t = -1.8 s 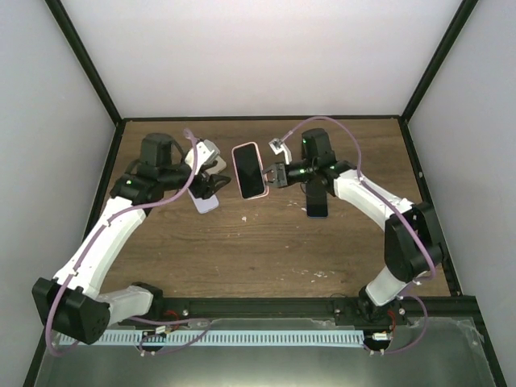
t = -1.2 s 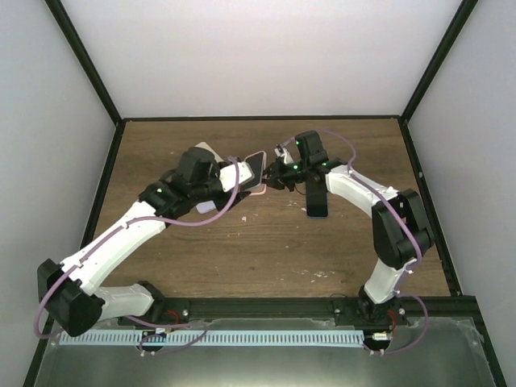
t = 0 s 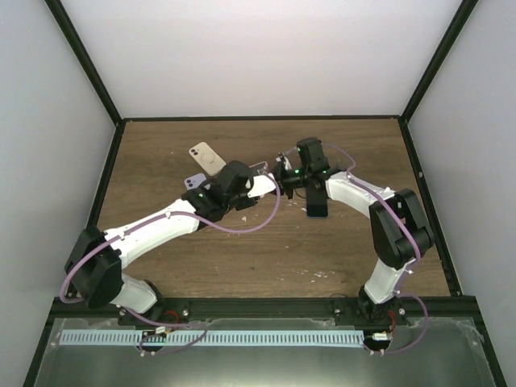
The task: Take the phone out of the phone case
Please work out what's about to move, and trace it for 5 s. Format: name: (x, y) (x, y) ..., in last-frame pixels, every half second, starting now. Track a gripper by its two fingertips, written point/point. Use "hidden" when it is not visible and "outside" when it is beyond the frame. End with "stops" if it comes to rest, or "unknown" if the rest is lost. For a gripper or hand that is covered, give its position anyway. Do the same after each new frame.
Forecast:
pink phone case: (258, 178) (256, 180) (254, 181) (255, 190) (262, 206) (263, 206) (262, 203) (259, 189) (257, 175) (255, 180) (255, 182)
pale green phone with black screen: (255, 177) (234, 167) (213, 157) (198, 150) stops
robot's left gripper: (251, 174)/(257, 186) (248, 176)/(249, 177) (225, 160)/(226, 161) (191, 151)/(192, 152) stops
robot's right gripper: (255, 186)/(255, 187) (256, 190)/(257, 191) (260, 196)/(261, 197) (262, 195)/(264, 193) (265, 206)/(270, 190) (252, 221)/(257, 203) (256, 253)/(262, 236) (263, 215)/(274, 200) (259, 186)/(272, 172) (244, 200)/(252, 186) (252, 196)/(254, 190)

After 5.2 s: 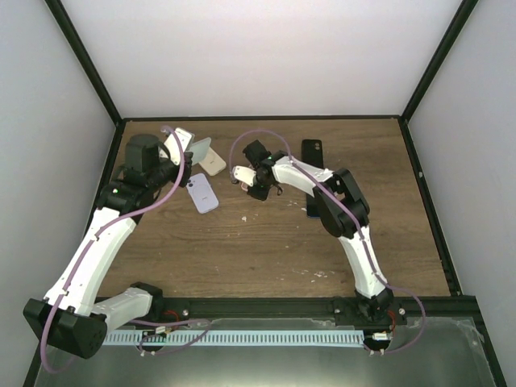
pink phone case: (255, 181) (270, 165) (276, 160) stops
pale green phone with black screen: (195, 152) (195, 154) (195, 156) (196, 156) (202, 160) (212, 166) (226, 179) (219, 232) (222, 251) (222, 258) (227, 249)
robot's left gripper: (190, 153)/(191, 153) (190, 155)/(191, 155) (190, 156)/(191, 157) (190, 157)/(191, 157) (195, 159)/(196, 159) (205, 163)/(206, 163) (214, 175)/(214, 176) (208, 236)/(207, 237) (210, 255)/(209, 255) (210, 262)/(210, 263) (216, 259)/(215, 259)
robot's right gripper: (254, 192)/(254, 192) (271, 180)/(271, 180) (278, 174)/(278, 174) (279, 174)/(279, 170) (275, 171)/(279, 150) (263, 141)/(275, 111) (254, 161)/(258, 125) (243, 206)/(234, 180) (236, 238)/(227, 223) (235, 264)/(225, 248) (237, 256)/(230, 247)

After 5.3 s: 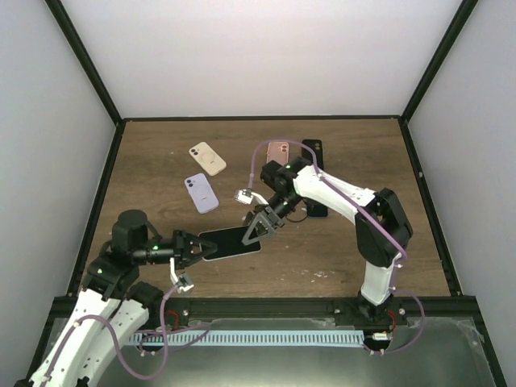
pale green phone with black screen: (230, 243) (231, 237) (242, 197) (251, 165) (258, 140) (253, 129) (246, 123) (240, 129) (244, 148) (264, 184) (277, 204)
robot's left gripper: (217, 249)/(217, 249) (219, 242)/(219, 243) (221, 216)/(215, 223) (210, 159)/(214, 188) (197, 138)/(218, 161) (215, 140)/(222, 134) (238, 133)/(239, 127) (239, 127)/(239, 127) (241, 148)/(241, 148) (266, 193)/(267, 192) (275, 202)/(275, 202)
robot's right gripper: (244, 243)/(239, 240) (248, 230)/(248, 230) (259, 196)/(259, 196) (268, 157)/(268, 157) (275, 146)/(275, 146) (276, 121)/(276, 122) (259, 133)/(259, 133) (256, 137)/(256, 138) (279, 147)/(282, 150) (291, 155)/(304, 148) (293, 158)/(309, 148)

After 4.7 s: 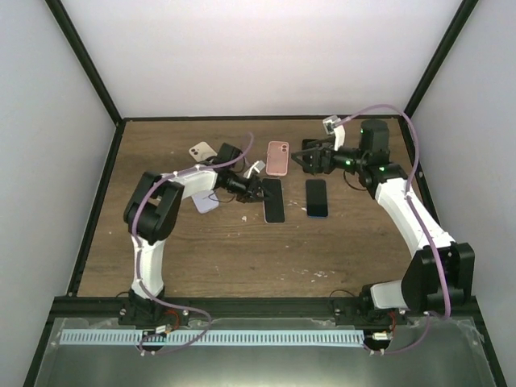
phone in lavender case: (202, 193) (202, 193) (202, 193) (202, 193) (202, 193) (201, 193) (187, 192) (180, 190) stops
robot's left gripper: (271, 199)/(272, 198) (277, 202)/(278, 201) (278, 201)/(280, 200) (278, 197)/(279, 196) (269, 192)/(279, 188) (244, 193)/(264, 190) (200, 196)/(221, 192) (191, 167)/(215, 162) (192, 160)/(215, 152) (194, 155)/(217, 147) (185, 162)/(206, 153)

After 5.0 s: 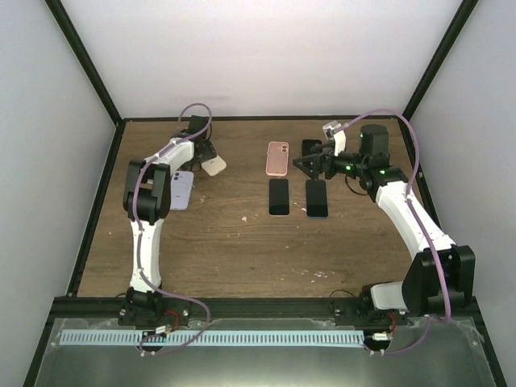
phone in beige case: (207, 159) (212, 158) (222, 159) (221, 173) (221, 180) (223, 179) (227, 177) (227, 180) (230, 176) (241, 196) (247, 211)
robot's left gripper: (185, 162)/(206, 153) (199, 155)/(219, 147) (209, 155)/(229, 153) (211, 165)/(230, 167) (204, 183)/(228, 188) (207, 187)/(233, 189) (215, 180)/(236, 182) (214, 184)/(234, 188) (217, 173)/(234, 180) (233, 191)/(238, 206) (243, 210)/(241, 227)
robot's right gripper: (295, 161)/(312, 150) (295, 161)/(311, 150) (295, 162)/(311, 151) (294, 159)/(311, 147) (293, 157)/(308, 147) (292, 156)/(307, 146) (292, 155)/(306, 146) (285, 151)/(301, 140) (282, 154)/(295, 132) (283, 171)/(279, 136) (264, 206)/(255, 189)

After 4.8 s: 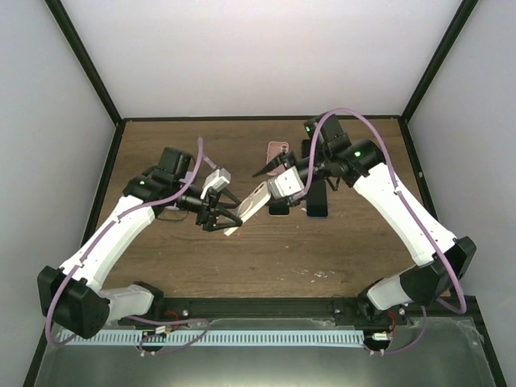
phone in beige case: (248, 209) (247, 214) (246, 217) (245, 219) (244, 220) (243, 229) (241, 240) (241, 236) (241, 234) (242, 232) (245, 225)
robot's left gripper: (241, 206)/(241, 223) (242, 214)/(240, 231) (224, 191)/(231, 216) (217, 198)/(226, 224) (228, 222)/(231, 236) (231, 233)/(231, 235) (234, 244)/(234, 247) (235, 241)/(236, 245) (233, 244)/(233, 246) (236, 242)/(236, 245) (239, 238)/(239, 240)
robot's right gripper: (267, 202)/(255, 175) (264, 209)/(262, 206) (264, 209)/(262, 205) (265, 209)/(264, 205) (259, 214)/(258, 211) (258, 223)/(258, 220) (258, 233)/(257, 231) (258, 228)/(257, 225) (255, 228)/(254, 226) (260, 229)/(257, 220) (279, 208)/(275, 189)

